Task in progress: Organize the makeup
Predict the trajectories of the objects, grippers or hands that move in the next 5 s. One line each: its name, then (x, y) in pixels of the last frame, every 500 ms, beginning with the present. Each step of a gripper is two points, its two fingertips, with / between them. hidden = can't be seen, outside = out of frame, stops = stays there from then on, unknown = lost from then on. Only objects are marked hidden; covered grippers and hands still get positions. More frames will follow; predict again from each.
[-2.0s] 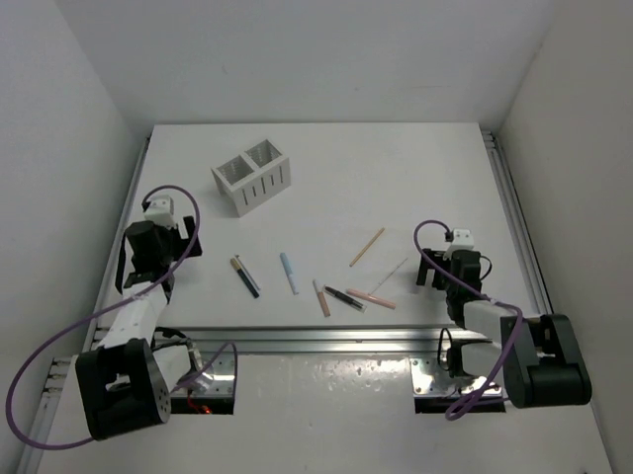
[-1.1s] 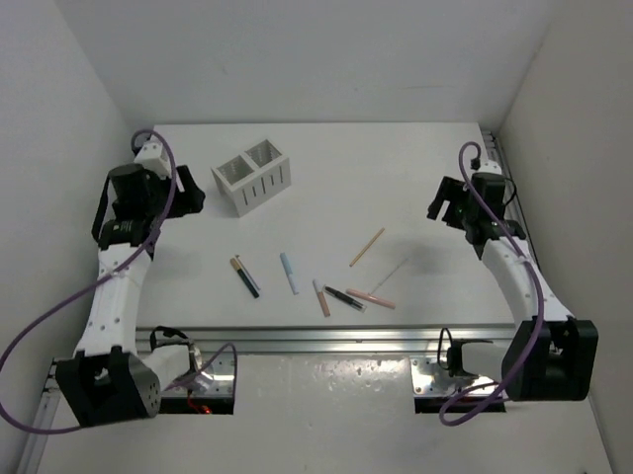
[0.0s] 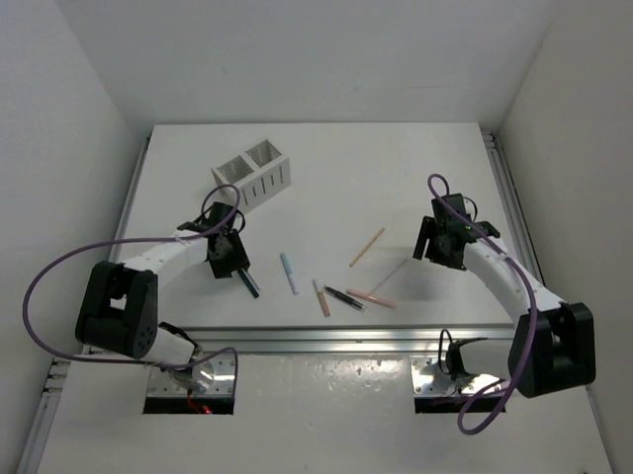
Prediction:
dark green tube with gold cap: (244, 277) (231, 250) (216, 218) (201, 187) (235, 141) (258, 138) (265, 148) (266, 160) stops
peach pink tube: (371, 298) (371, 298) (371, 298) (371, 298) (371, 298) (371, 298) (371, 298) (371, 298) (371, 300) (370, 306) (366, 314)
slim white makeup stick: (388, 276) (388, 276) (388, 276) (388, 276) (388, 276) (388, 276) (388, 276) (388, 276) (389, 276) (397, 271) (399, 249)
robot's left gripper: (232, 275)/(246, 269) (231, 282)/(239, 279) (224, 279)/(225, 279) (198, 175)/(200, 175) (236, 117)/(238, 118) (256, 119)/(258, 119) (258, 136)/(270, 138) (235, 105)/(252, 107) (226, 139)/(243, 142) (224, 163)/(241, 167) (245, 168)/(260, 175)
robot's right gripper: (421, 257)/(448, 264) (425, 264)/(452, 270) (427, 262)/(454, 267) (416, 242)/(442, 245) (401, 236)/(425, 237) (398, 244)/(421, 247) (394, 247)/(421, 251) (399, 257)/(420, 265) (396, 262)/(413, 269) (399, 266)/(401, 266) (404, 253)/(405, 253)

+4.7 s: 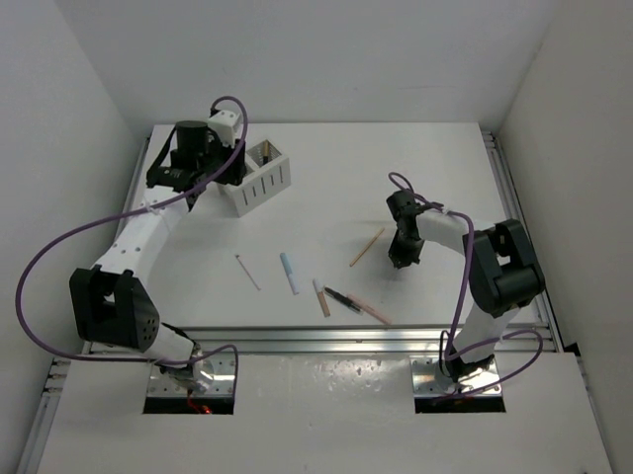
beige concealer tube with pale cap: (321, 298) (317, 299) (311, 301) (305, 303) (301, 305) (297, 306) stops
black makeup pen with clear cap: (343, 299) (339, 306) (335, 312) (328, 319) (316, 328) (309, 332) stops
peach pink tube: (369, 309) (365, 316) (361, 321) (356, 328) (350, 340) (347, 346) (347, 346) (347, 346) (347, 346) (351, 344) (354, 343)
slim white makeup stick: (399, 271) (400, 238) (335, 207) (290, 185) (265, 165) (242, 152) (236, 161) (238, 170) stops
robot's left gripper: (230, 164)/(246, 170) (255, 169)/(270, 180) (286, 180)/(297, 199) (297, 184)/(304, 197) (292, 182)/(292, 182) (237, 144)/(237, 144) (235, 153)/(237, 154) (220, 155)/(239, 161) (198, 140)/(220, 144) (171, 175)/(197, 179) (171, 187)/(197, 190)
robot's right gripper: (400, 266)/(400, 266) (402, 230)/(402, 230) (329, 169)/(329, 169) (299, 172)/(300, 172) (287, 186)/(307, 179) (319, 223)/(347, 212) (340, 261)/(368, 246) (344, 300)/(359, 283) (343, 334)/(352, 318) (346, 343)/(353, 330) (347, 338)/(348, 336)

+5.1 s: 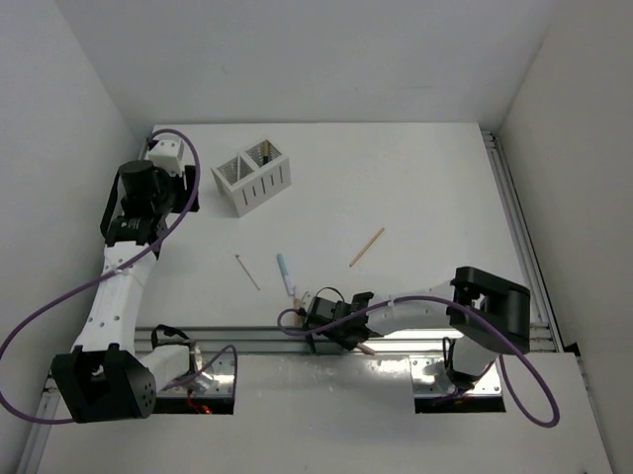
thin white brush with dark tip: (248, 273) (248, 273) (248, 273) (248, 273) (248, 273) (248, 273) (246, 273) (242, 275) (239, 216) (234, 153) (232, 156)
peach pink tube: (354, 343) hidden (273, 106) (263, 129) (260, 158) (260, 167) stops
robot's left gripper: (171, 187)/(197, 190) (165, 190)/(191, 191) (165, 195)/(190, 195) (171, 201)/(195, 202) (173, 204)/(197, 204) (204, 207)/(228, 208) (231, 261)/(251, 254) (237, 264)/(239, 263) (237, 246)/(237, 246) (219, 115)/(219, 115) (224, 143)/(224, 143)
robot's right gripper: (347, 338)/(348, 336) (327, 279)/(328, 276) (272, 102)/(274, 101) (262, 123)/(264, 121) (256, 157)/(269, 151) (266, 139)/(296, 126) (314, 199)/(349, 185) (355, 247)/(382, 234) (375, 239)/(401, 235) (384, 229)/(408, 231) (385, 234)/(403, 238)

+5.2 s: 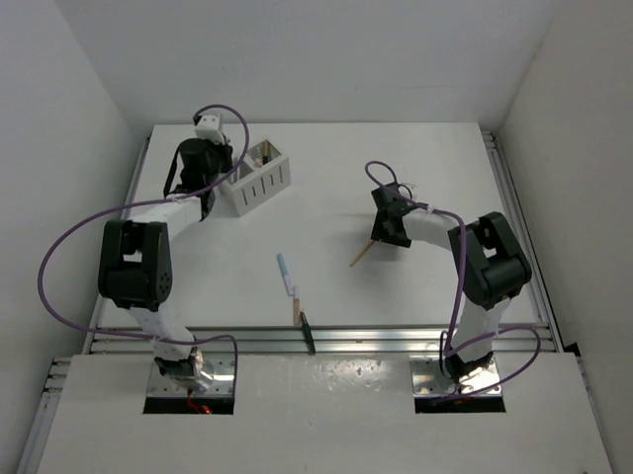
beige concealer tube with pale cap: (296, 306) (296, 306) (296, 306) (296, 306) (296, 306) (296, 306) (296, 306) (296, 306) (296, 306) (300, 306) (309, 307)
slim gold makeup stick: (367, 247) (367, 247) (367, 246) (371, 240) (357, 227) (293, 187) (280, 184) (263, 174) (227, 151) (226, 163) hidden
robot's left gripper: (230, 147)/(230, 147) (229, 163)/(239, 163) (229, 164)/(240, 165) (228, 165)/(240, 166) (260, 169)/(274, 179) (281, 177)/(292, 190) (285, 185)/(289, 189) (267, 172)/(268, 172) (231, 148)/(232, 148) (229, 158)/(236, 161) (226, 161)/(242, 166)
robot's right gripper: (381, 238)/(399, 242) (379, 237)/(391, 240) (372, 232)/(389, 236) (376, 228)/(377, 228) (356, 205)/(357, 205) (282, 163)/(283, 163) (278, 169)/(278, 169) (278, 176)/(300, 168) (285, 233)/(310, 221) (282, 270)/(299, 259) (287, 260)/(288, 260)

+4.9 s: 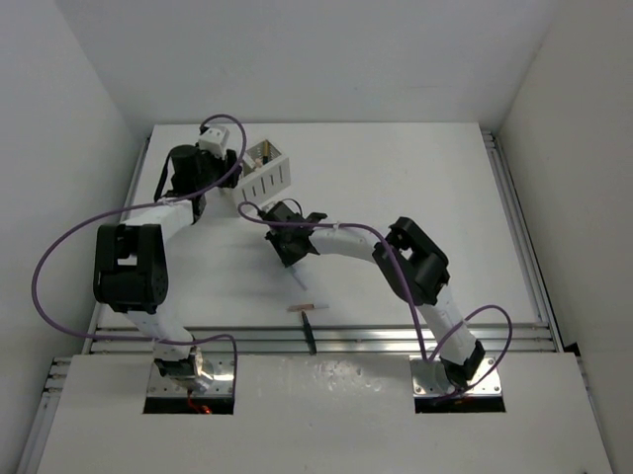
light blue tube: (294, 272) (289, 245) (278, 188) (279, 177) (277, 169) (268, 148) (265, 145) (264, 151) (265, 158) stops
beige concealer tube with pale cap: (308, 307) (323, 309) (337, 308) (350, 307) (364, 305) (378, 302) (385, 299) (389, 295) (393, 290) (377, 268) (306, 170)
robot's left gripper: (226, 162)/(242, 167) (230, 150)/(244, 155) (276, 172)/(284, 189) (286, 177)/(286, 178) (280, 155)/(281, 157) (269, 129)/(271, 130) (267, 140)/(269, 141) (263, 138)/(271, 142) (257, 137)/(270, 144) (232, 136)/(245, 148) (199, 179)/(213, 188)
robot's right gripper: (286, 261)/(289, 259) (285, 231)/(286, 230) (278, 150)/(279, 150) (280, 164)/(282, 164) (311, 184)/(341, 177) (385, 297)/(415, 292) (385, 303)/(409, 301) (382, 293)/(402, 289) (379, 284)/(389, 280) (384, 283)/(386, 282) (305, 133)/(307, 132)

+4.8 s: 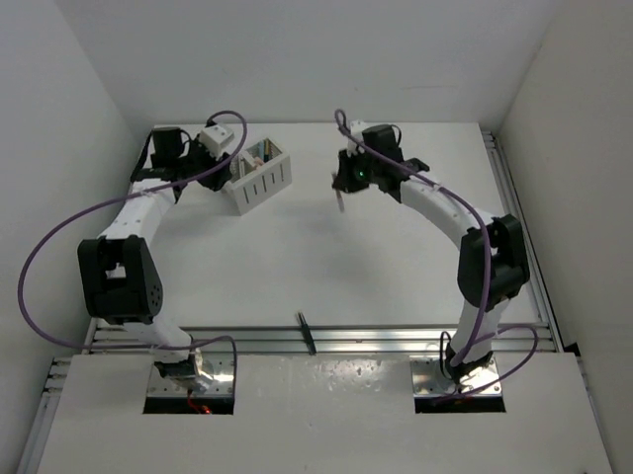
beige concealer tube with pale cap: (338, 192) (255, 136) (257, 161) stops
black makeup pen with clear cap: (308, 333) (308, 333) (308, 333) (308, 333) (308, 333) (308, 333) (308, 334) (308, 320) (270, 204) (265, 130) (272, 147)
robot's left gripper: (219, 164)/(232, 175) (200, 201)/(213, 210) (202, 208)/(214, 215) (200, 209)/(214, 216) (187, 217)/(203, 220) (180, 225)/(197, 226) (182, 221)/(200, 222) (181, 223)/(198, 225) (173, 227)/(190, 228) (172, 237)/(189, 238) (174, 239)/(190, 240)
robot's right gripper: (336, 184)/(337, 184) (254, 121)/(256, 120) (276, 144)/(277, 144) (259, 147)/(280, 134) (270, 235)/(297, 206) (300, 336)/(319, 309) (302, 327)/(312, 316) (302, 314)/(305, 311) (255, 142)/(258, 140) (263, 116)/(266, 115) (268, 133)/(271, 131)

